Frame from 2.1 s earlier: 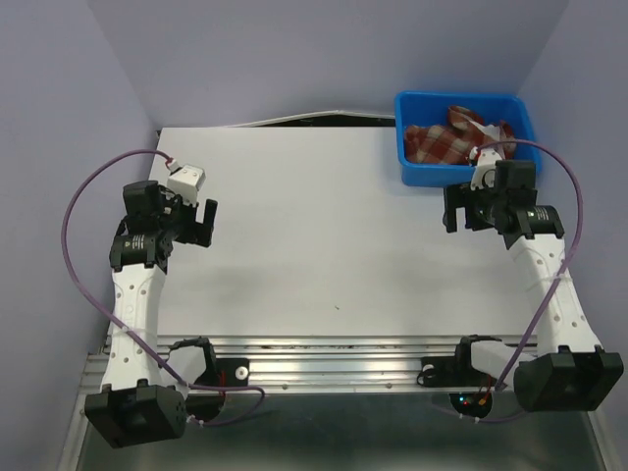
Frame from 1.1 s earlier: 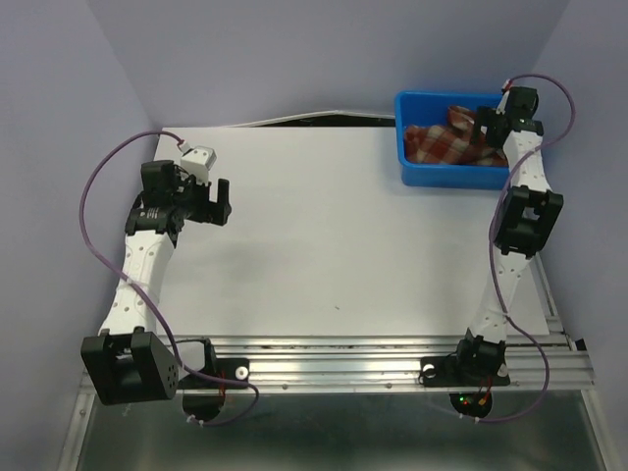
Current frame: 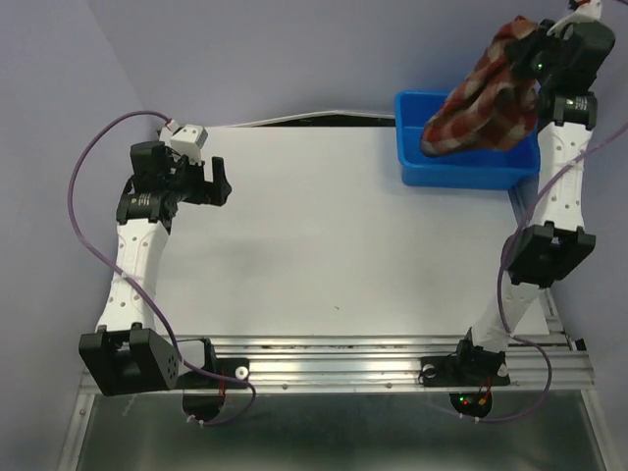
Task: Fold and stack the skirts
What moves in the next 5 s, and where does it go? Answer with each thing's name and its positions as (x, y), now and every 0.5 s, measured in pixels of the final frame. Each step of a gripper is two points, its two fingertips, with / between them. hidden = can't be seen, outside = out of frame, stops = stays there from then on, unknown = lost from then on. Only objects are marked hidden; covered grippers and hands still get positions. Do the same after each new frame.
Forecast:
red plaid skirt: (488, 102) (451, 116) (399, 178) (381, 234) (375, 260) (379, 260) (376, 252) (345, 224) (316, 220) stops
robot's left gripper: (199, 182)/(230, 188) (179, 166)/(214, 174) (193, 196)/(225, 215) (251, 219)/(268, 246) (309, 219)/(317, 240) (336, 219)/(341, 244) (369, 207)/(369, 208) (275, 157)/(275, 157) (244, 183)/(263, 188) (281, 237)/(281, 265) (319, 278)/(307, 298)
robot's right gripper: (509, 44)/(509, 44) (481, 27)/(481, 27) (379, 214)/(379, 214) (391, 243)/(403, 240) (394, 248)/(394, 248) (397, 244)/(397, 244) (384, 212)/(384, 212) (366, 176)/(379, 171) (377, 235)/(398, 226) (386, 247)/(406, 234) (389, 235)/(391, 233)

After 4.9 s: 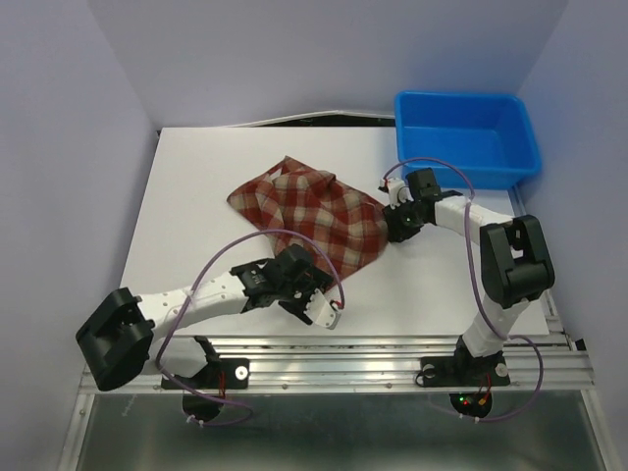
red plaid skirt: (314, 220) (316, 219) (310, 232) (304, 246) (300, 255) (302, 248) (317, 214) (329, 206) (318, 235) (320, 241) (322, 245)
robot's left gripper: (317, 273)/(306, 297) (317, 281)/(317, 281) (306, 189)/(306, 189) (280, 190)/(280, 190) (280, 194)/(280, 194) (277, 196)/(277, 196) (246, 162)/(246, 162) (245, 200)/(245, 200) (251, 262)/(253, 272) (259, 262)/(262, 281) (267, 261)/(271, 276)
robot's right gripper: (389, 239)/(394, 236) (392, 221)/(392, 221) (387, 198)/(411, 183) (383, 245)/(401, 230) (378, 249)/(394, 245) (373, 257)/(375, 257) (404, 162)/(404, 162) (411, 180)/(411, 180) (396, 256)/(396, 255) stops

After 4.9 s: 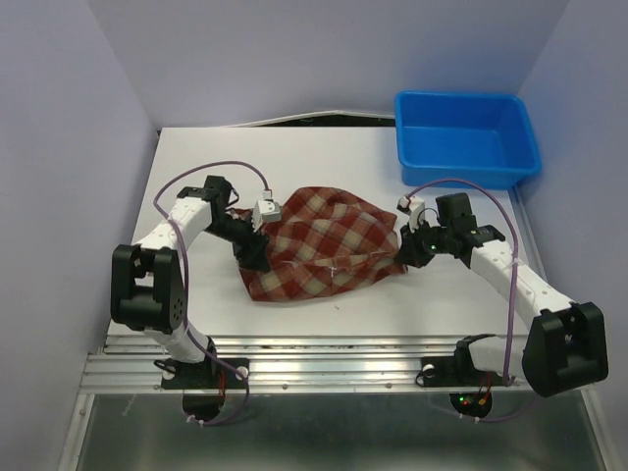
red plaid skirt: (322, 245) (322, 246) (322, 244) (324, 240) (325, 235) (322, 242) (308, 242) (294, 242) (295, 242) (300, 239) (301, 239)
robot's left gripper: (267, 253)/(271, 270) (270, 268)/(274, 275) (271, 261)/(271, 261) (238, 188)/(238, 188) (225, 191)/(225, 191) (223, 184)/(223, 184) (216, 155)/(233, 160) (205, 178)/(228, 184) (222, 237)/(236, 239) (254, 200)/(258, 201) (249, 185)/(262, 190)
robot's right gripper: (395, 258)/(396, 258) (395, 258)/(396, 258) (397, 257)/(397, 257) (406, 170)/(406, 170) (429, 162)/(429, 161) (416, 150)/(416, 150) (372, 156)/(392, 146) (370, 193)/(383, 182) (361, 255)/(368, 245) (329, 300)/(334, 288) (330, 243)/(337, 233)

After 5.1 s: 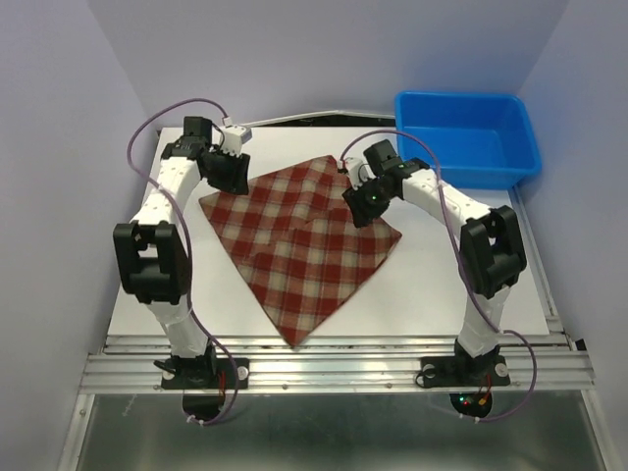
red plaid skirt: (301, 239) (303, 245) (289, 270) (289, 270) (289, 270) (289, 270) (288, 269) (285, 259) (292, 231) (296, 250) (297, 257)
robot's left gripper: (238, 189)/(250, 193) (249, 234)/(258, 238) (254, 241)/(260, 244) (237, 158)/(248, 169) (237, 165)/(246, 174) (236, 183)/(244, 191) (232, 192)/(234, 195) (228, 179)/(228, 179) (218, 153)/(218, 153) (219, 219)/(219, 219) (224, 272)/(224, 272)
robot's right gripper: (354, 226)/(363, 218) (366, 264)/(372, 255) (348, 321)/(352, 309) (354, 196)/(366, 184) (354, 201)/(364, 192) (353, 207)/(361, 199) (355, 204)/(355, 204) (360, 197)/(360, 197) (370, 159)/(370, 159) (376, 200)/(376, 200) (378, 243)/(378, 243)

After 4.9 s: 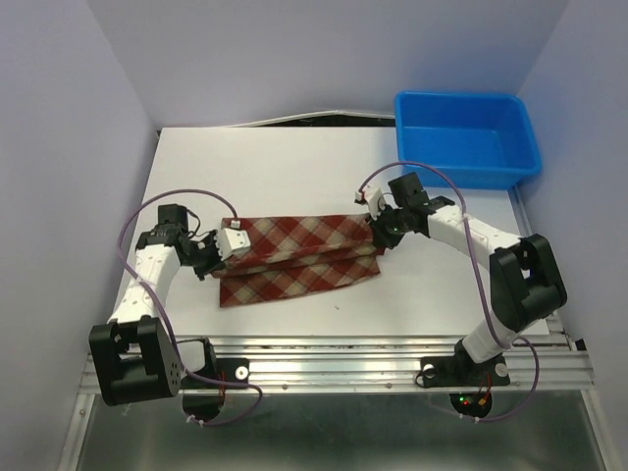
robot's left gripper: (224, 266)/(224, 266) (223, 266)/(223, 266) (217, 265)/(217, 265) (214, 277)/(218, 289) (216, 267)/(221, 282) (214, 290)/(215, 292) (225, 237)/(225, 238) (225, 194)/(230, 196) (241, 252)/(241, 252) (246, 205)/(247, 205) (230, 189)/(251, 219)
robot's right gripper: (378, 241)/(378, 241) (377, 237)/(377, 237) (370, 238)/(370, 238) (368, 264)/(377, 247) (366, 265)/(376, 250) (368, 284)/(374, 277) (354, 301)/(359, 292) (359, 239)/(368, 230) (366, 266)/(373, 260) (353, 293)/(361, 288) (341, 268)/(348, 260)

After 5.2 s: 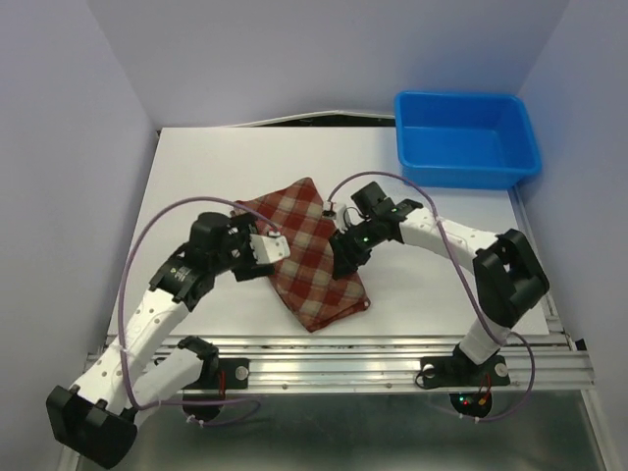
red plaid skirt: (300, 253) (296, 253) (287, 251) (286, 250) (287, 256) (290, 266) (290, 269) (288, 268) (286, 267) (287, 262) (287, 262)
robot's left gripper: (249, 225)/(259, 258) (287, 287)/(279, 318) (292, 300)/(282, 328) (292, 317)/(282, 344) (291, 322)/(291, 324) (293, 321)/(292, 325) (296, 316)/(295, 320) (290, 261)/(290, 265) (281, 257)/(282, 261) (277, 273)/(277, 277) (275, 268)/(276, 272)
robot's right gripper: (333, 277)/(339, 270) (316, 291)/(321, 289) (308, 289)/(313, 290) (309, 290)/(313, 291) (313, 296)/(317, 296) (322, 300)/(327, 298) (293, 258)/(299, 255) (292, 280)/(297, 277) (290, 269)/(299, 262) (272, 219)/(287, 209) (277, 225)/(281, 221)

